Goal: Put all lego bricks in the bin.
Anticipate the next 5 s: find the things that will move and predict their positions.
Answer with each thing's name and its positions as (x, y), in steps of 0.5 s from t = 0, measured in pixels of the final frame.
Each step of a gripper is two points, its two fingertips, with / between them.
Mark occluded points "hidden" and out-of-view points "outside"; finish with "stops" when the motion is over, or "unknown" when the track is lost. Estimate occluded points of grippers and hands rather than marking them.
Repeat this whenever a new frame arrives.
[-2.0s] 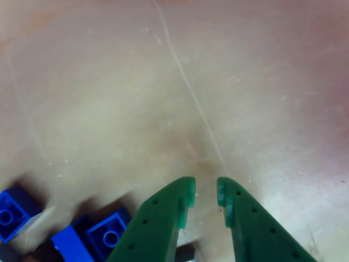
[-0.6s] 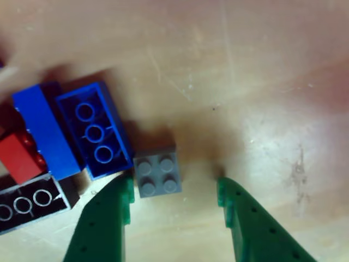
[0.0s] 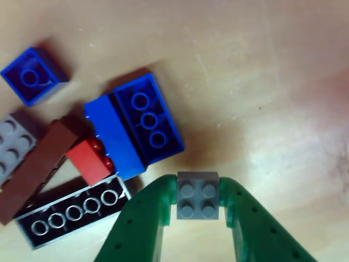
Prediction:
small gray square brick: (198, 195) (233, 178) (268, 160) hidden hidden hidden hidden (306, 147) (275, 144) hidden hidden
long dark gray brick: (74, 212) hidden hidden hidden (179, 162) (189, 176) (196, 184) (198, 185) (204, 185) hidden hidden
long brown brick: (38, 171) hidden hidden hidden (124, 164) (121, 173) (144, 164) hidden hidden hidden (184, 134)
small red brick: (91, 160) hidden hidden hidden (140, 122) (141, 134) (159, 134) hidden hidden hidden (231, 102)
blue rectangular brick: (116, 137) hidden hidden hidden (135, 88) (135, 99) (159, 108) hidden hidden hidden (247, 67)
blue rectangular brick: (148, 119) hidden hidden hidden (140, 48) (140, 56) (164, 79) hidden hidden hidden (271, 34)
light gray rectangular brick: (7, 150) hidden hidden hidden (95, 175) (93, 189) (123, 175) hidden hidden hidden (145, 135)
small blue square brick: (34, 76) hidden hidden hidden (56, 112) (52, 123) (97, 123) hidden hidden hidden (142, 52)
green gripper: (174, 176)/(221, 178) (139, 178)/(221, 179) (104, 179)/(220, 180) (106, 178)/(220, 180) (132, 175)/(220, 178) (158, 175)/(220, 177) (172, 176)/(221, 178) (174, 176)/(221, 178) (121, 178)/(220, 179) (94, 178)/(220, 178) (107, 176)/(220, 178)

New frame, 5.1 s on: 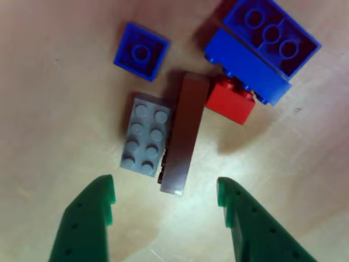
small gray square brick: hidden hidden hidden (281, 99) hidden hidden hidden hidden hidden (280, 120) hidden
long dark gray brick: hidden hidden hidden (225, 140) hidden hidden hidden hidden hidden (232, 152) hidden
long brown brick: (184, 134) (200, 153) (205, 159) (201, 138) hidden hidden hidden hidden hidden (197, 91) hidden
small red brick: (231, 102) hidden (194, 182) hidden (74, 168) (182, 170) (149, 183) (132, 186) (131, 185) (129, 184) hidden
blue rectangular brick: (247, 67) (279, 88) (164, 148) hidden (0, 143) (100, 85) (36, 73) hidden hidden hidden hidden
blue rectangular brick: (271, 34) (281, 40) (160, 124) hidden (0, 116) (106, 46) (33, 15) hidden hidden hidden hidden
light gray rectangular brick: (145, 135) (140, 163) (100, 199) hidden hidden (0, 90) hidden hidden hidden hidden hidden
small blue square brick: (142, 52) (134, 82) (93, 155) hidden hidden (0, 21) hidden hidden hidden hidden hidden
green gripper: (110, 175)/(220, 177) (174, 176)/(220, 177) (187, 178)/(221, 179) (149, 177)/(220, 179) (85, 181)/(220, 179) (87, 178)/(221, 178) (99, 177)/(221, 178) (94, 178)/(221, 178) (85, 180)/(221, 179) (76, 182)/(221, 180) (120, 180)/(221, 179)

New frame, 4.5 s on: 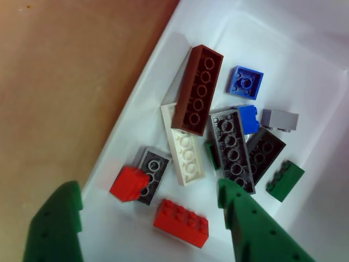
small gray square brick: (280, 120) hidden hidden hidden hidden hidden hidden hidden (291, 106) (318, 94) hidden
long dark gray brick: (232, 152) hidden hidden hidden hidden hidden hidden hidden (243, 136) (256, 134) hidden
long brown brick: (197, 91) hidden hidden hidden hidden hidden hidden hidden (219, 75) (255, 64) hidden
small red brick: (129, 184) hidden hidden hidden hidden hidden hidden hidden (147, 177) (172, 159) hidden
blue rectangular brick: hidden hidden hidden hidden hidden (181, 112) (188, 173) (199, 180) (203, 187) (247, 173) hidden
light gray rectangular brick: hidden hidden hidden (11, 168) (35, 217) hidden hidden (0, 131) hidden hidden hidden
small blue square brick: hidden hidden hidden (70, 109) (84, 157) hidden hidden hidden hidden hidden hidden
green gripper: (76, 182)/(221, 180) (120, 180)/(221, 179) (163, 179)/(220, 178) (203, 179)/(220, 177) (110, 175)/(220, 177) (103, 176)/(221, 177) (160, 175)/(221, 177) (178, 177)/(221, 179) (185, 183)/(221, 185) (128, 185)/(220, 186) (105, 180)/(220, 182)

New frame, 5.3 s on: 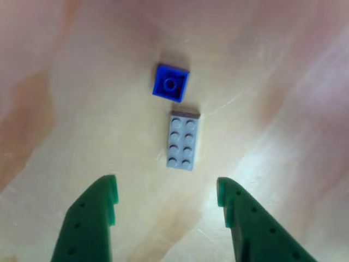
small gray square brick: hidden hidden hidden hidden (295, 127) hidden hidden hidden hidden (274, 115) hidden
long dark gray brick: hidden hidden (334, 225) (299, 208) (242, 179) hidden hidden hidden hidden (213, 177) hidden
long brown brick: hidden hidden (332, 162) (295, 143) (234, 110) hidden hidden hidden hidden (198, 98) hidden
small red brick: hidden hidden hidden hidden (172, 207) hidden hidden hidden hidden (136, 207) hidden
blue rectangular brick: hidden hidden (342, 255) (311, 235) (258, 202) hidden hidden hidden hidden (232, 207) hidden
light gray rectangular brick: (183, 141) (186, 174) (198, 184) (218, 169) (251, 143) hidden hidden hidden hidden (220, 138) hidden
small blue square brick: (171, 82) (125, 86) hidden hidden hidden (93, 188) (165, 188) (190, 200) (197, 197) (198, 201) hidden
green gripper: (113, 175)/(220, 178) (150, 175)/(221, 177) (174, 176)/(222, 178) (136, 179)/(221, 180) (73, 184)/(220, 181) (116, 175)/(220, 177) (139, 175)/(220, 177) (154, 174)/(221, 177) (170, 175)/(221, 177) (174, 178)/(221, 180) (177, 179)/(221, 180)

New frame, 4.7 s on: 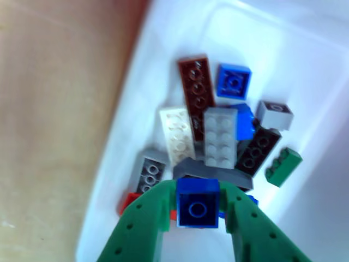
small gray square brick: (274, 115) hidden hidden hidden hidden hidden hidden (252, 133) (308, 122) hidden hidden
long dark gray brick: (213, 177) hidden hidden hidden hidden hidden hidden (205, 183) (249, 185) hidden hidden
long brown brick: (198, 98) hidden hidden hidden hidden hidden hidden (199, 117) (246, 103) hidden hidden
small red brick: (136, 207) hidden hidden hidden hidden hidden hidden (145, 209) (182, 206) hidden hidden
blue rectangular brick: (232, 207) hidden hidden hidden hidden hidden hidden (230, 225) (274, 222) hidden hidden
blue rectangular brick: hidden hidden (182, 0) (142, 75) (182, 156) (198, 180) (198, 182) (201, 180) (213, 144) hidden hidden
light gray rectangular brick: (220, 138) hidden hidden hidden hidden hidden hidden (215, 146) (274, 145) hidden hidden
small blue square brick: (198, 203) hidden hidden hidden hidden hidden hidden (279, 143) (336, 135) hidden hidden
green gripper: (174, 180)/(221, 182) (180, 178)/(221, 180) (185, 176)/(220, 177) (140, 174)/(221, 177) (123, 174)/(220, 178) (173, 175)/(222, 178) (173, 178)/(222, 181) (164, 183)/(222, 185) (141, 176)/(221, 178) (204, 179)/(220, 178) (204, 180)/(220, 179)

